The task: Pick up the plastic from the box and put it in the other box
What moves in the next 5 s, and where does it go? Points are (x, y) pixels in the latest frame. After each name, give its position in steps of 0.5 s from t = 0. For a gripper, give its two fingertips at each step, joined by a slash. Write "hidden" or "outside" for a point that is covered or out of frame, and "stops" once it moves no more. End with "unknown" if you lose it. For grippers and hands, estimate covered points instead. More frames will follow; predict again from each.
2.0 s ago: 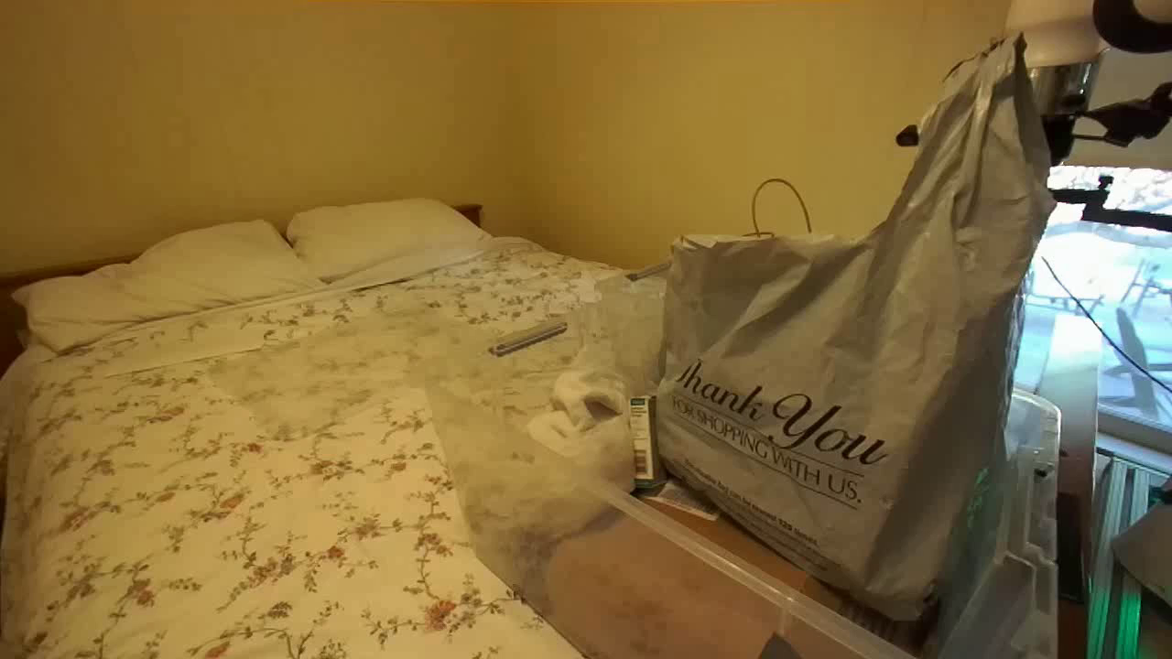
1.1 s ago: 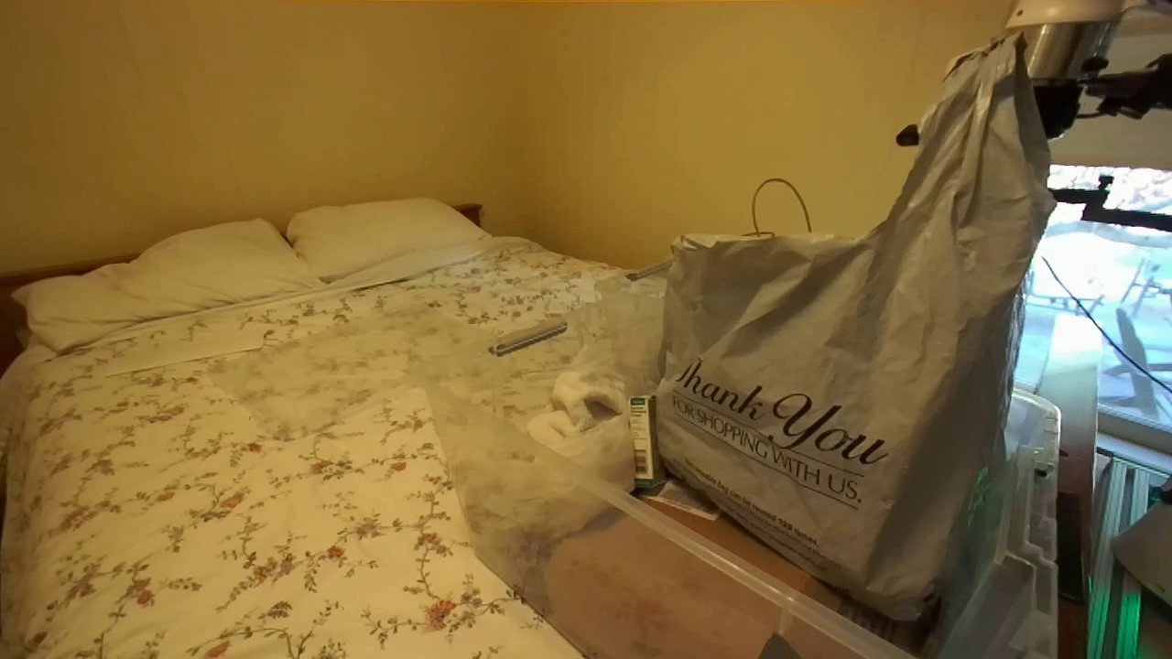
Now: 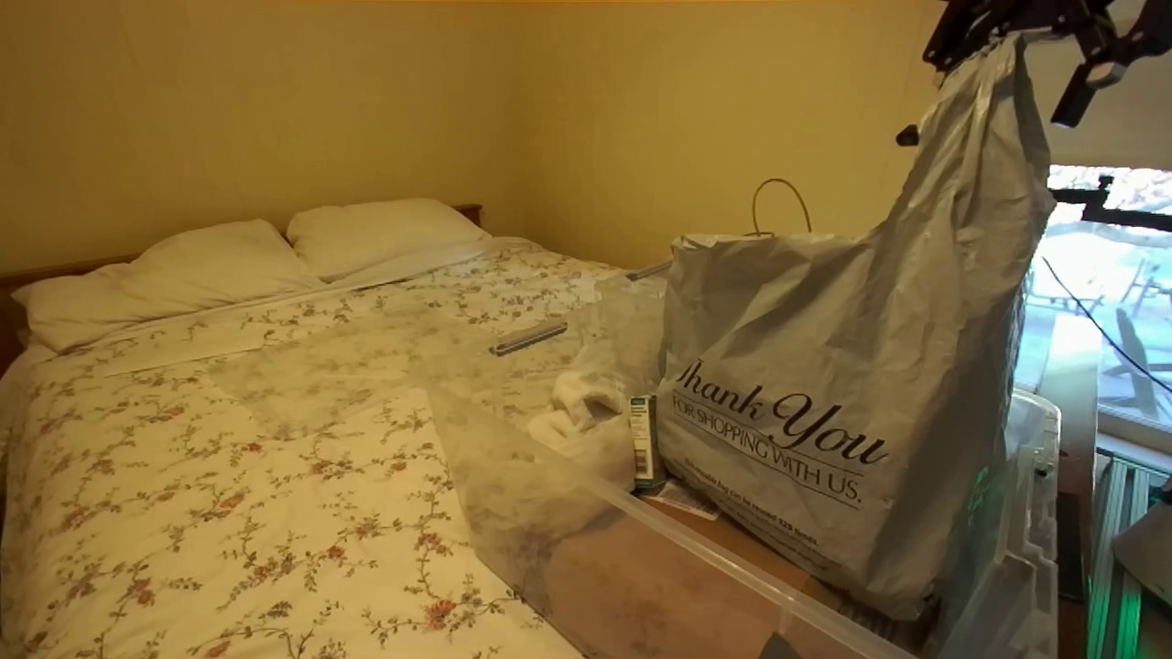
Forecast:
grey plastic shopping bag: (857, 370) (857, 370) (857, 370) (853, 383) (845, 398) (839, 403) (846, 394) (849, 390) (842, 406) (830, 430) (829, 420)
gripper: (938, 120)/(1047, 124) (999, 84)/(1165, 66) (972, 63)/(1145, 51) (879, 116)/(1006, 135) (826, 269)/(890, 307) (814, 315)/(866, 358) (839, 215)/(910, 253) (892, 170)/(998, 197) (819, 252)/(903, 301) (763, 295)/(814, 348) (729, 307)/(741, 329)

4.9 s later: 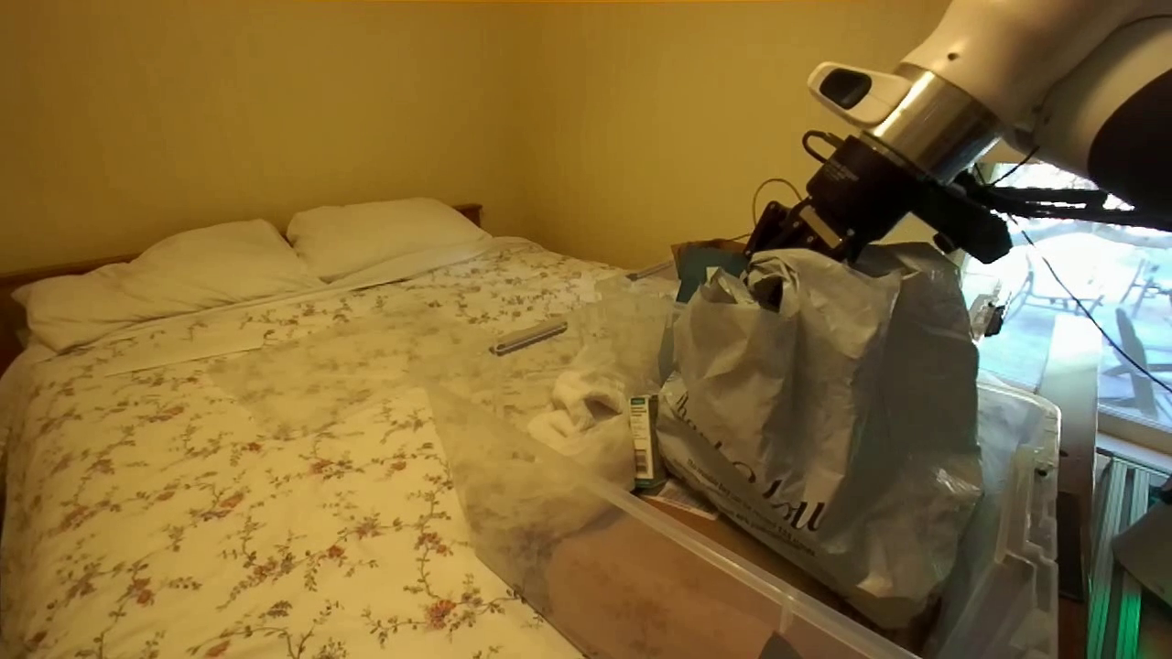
grey plastic shopping bag: (830, 423) (826, 401) (820, 345) (813, 286) (801, 253) (780, 159) (786, 59) (767, 76) (701, 29) (672, 53) (626, 110)
gripper: (731, 307)/(746, 333) (738, 248)/(739, 249) (801, 21)/(802, 22) outside outside outside outside outside outside outside outside

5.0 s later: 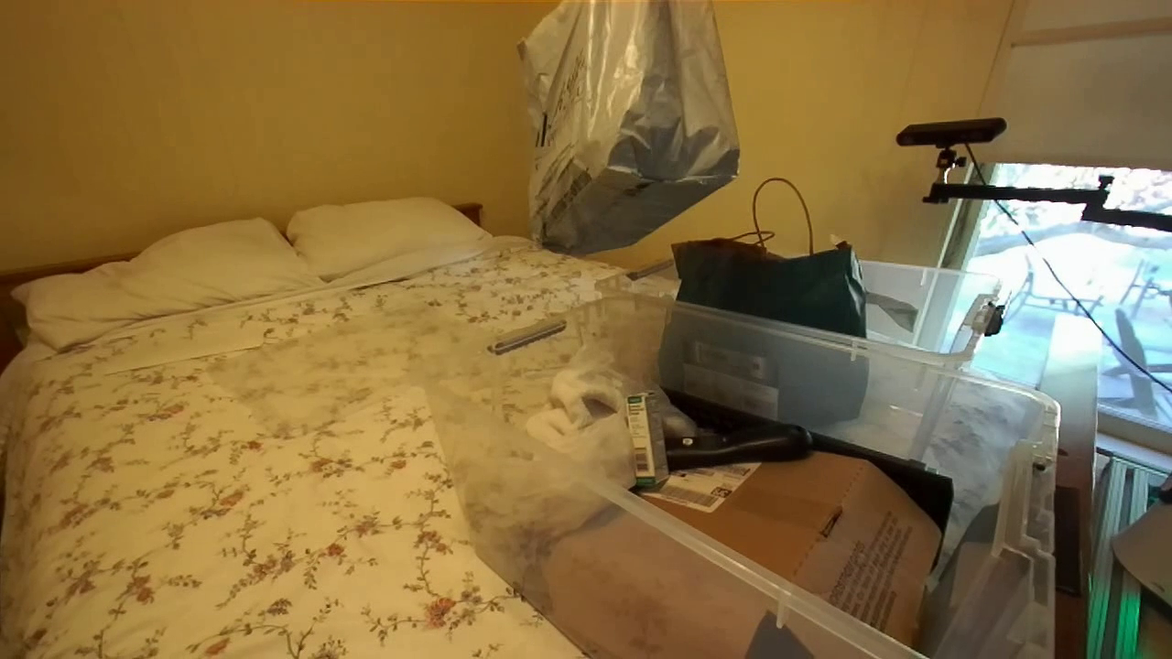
grey plastic shopping bag: (626, 110) (655, 76) (656, 95) (662, 119) (705, 120) (743, 116) (777, 112) (810, 107) (804, 131) (789, 156) (770, 170)
gripper: outside outside outside outside outside outside outside outside outside outside (743, 17)/(742, 16)

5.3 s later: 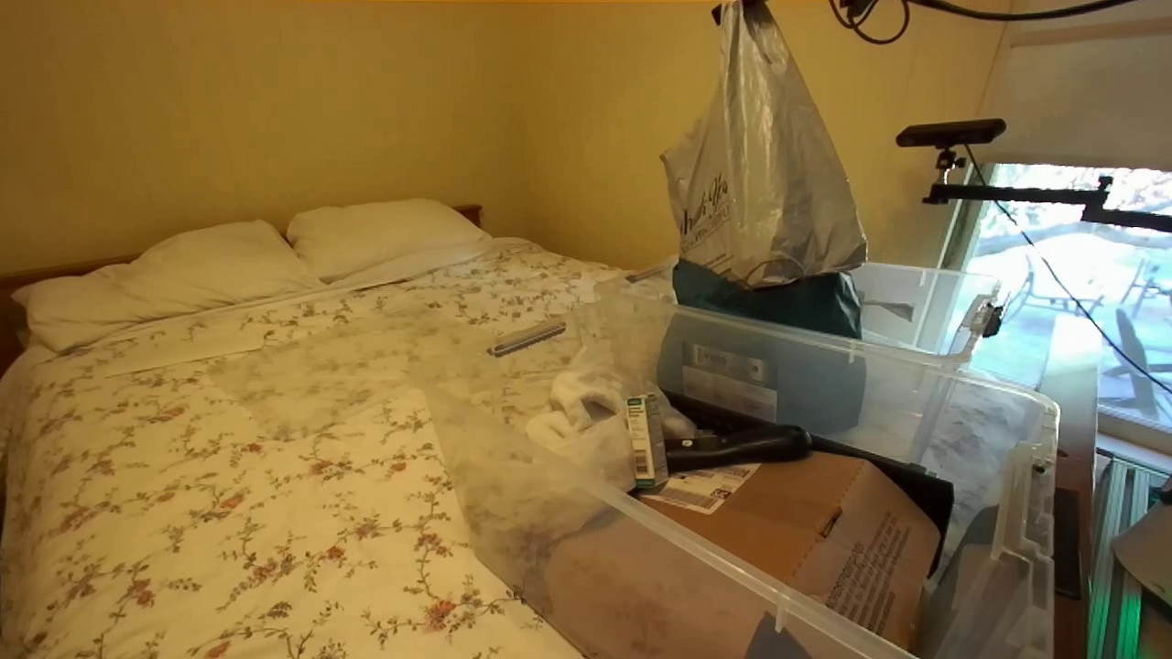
grey plastic shopping bag: (760, 176) (744, 172) (744, 191) (747, 206) (743, 196) (742, 189) (742, 189) (742, 189) (742, 189) (741, 189) (734, 200)
gripper: (716, 20)/(716, 20) (680, 29)/(680, 29) (710, 84)/(710, 83) (744, 129)/(745, 129) (767, 63)/(774, 54) outside (838, 44)/(858, 12) (846, 139)/(870, 115) (849, 151)/(879, 129) (822, 190)/(836, 179) (819, 187)/(833, 177)

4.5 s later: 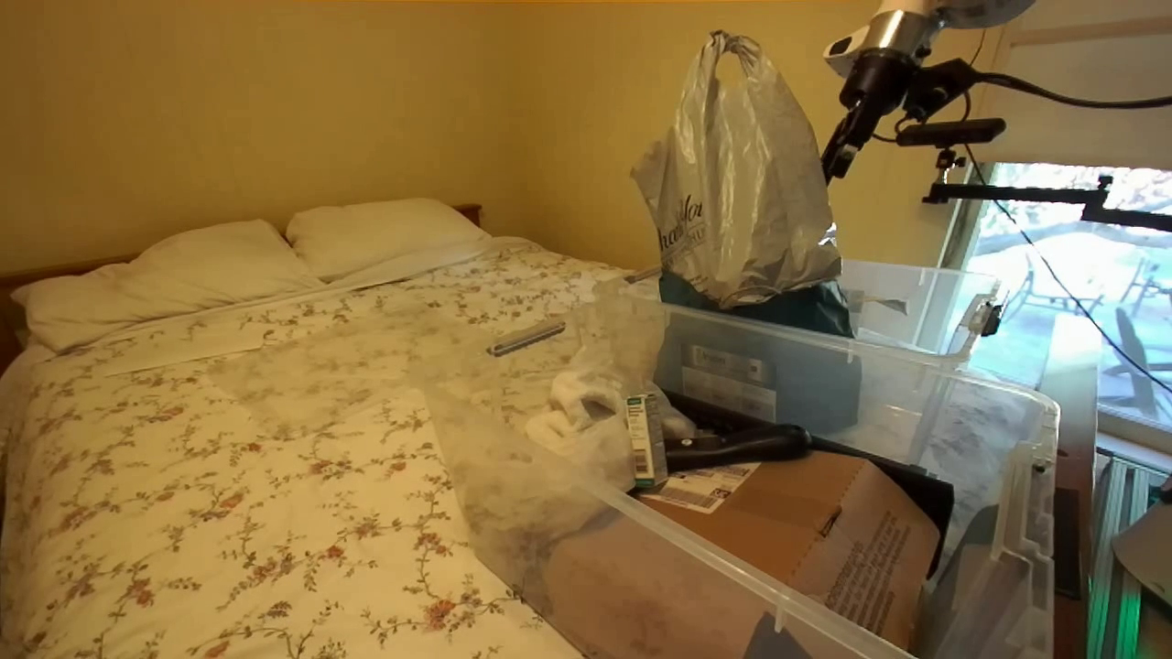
grey plastic shopping bag: (742, 189) (734, 199) (727, 209) (718, 219) (712, 233) (740, 254) (741, 254) (741, 253) (745, 252) (750, 248) (753, 243)
gripper: (821, 190)/(835, 179) (822, 187)/(836, 177) (795, 221)/(802, 216) (750, 254)/(747, 258) (724, 256)/(724, 256) (769, 270)/(769, 270) (768, 281)/(768, 284) (790, 293)/(786, 301) (776, 305)/(776, 306) (813, 297)/(811, 298) (862, 198)/(871, 180)

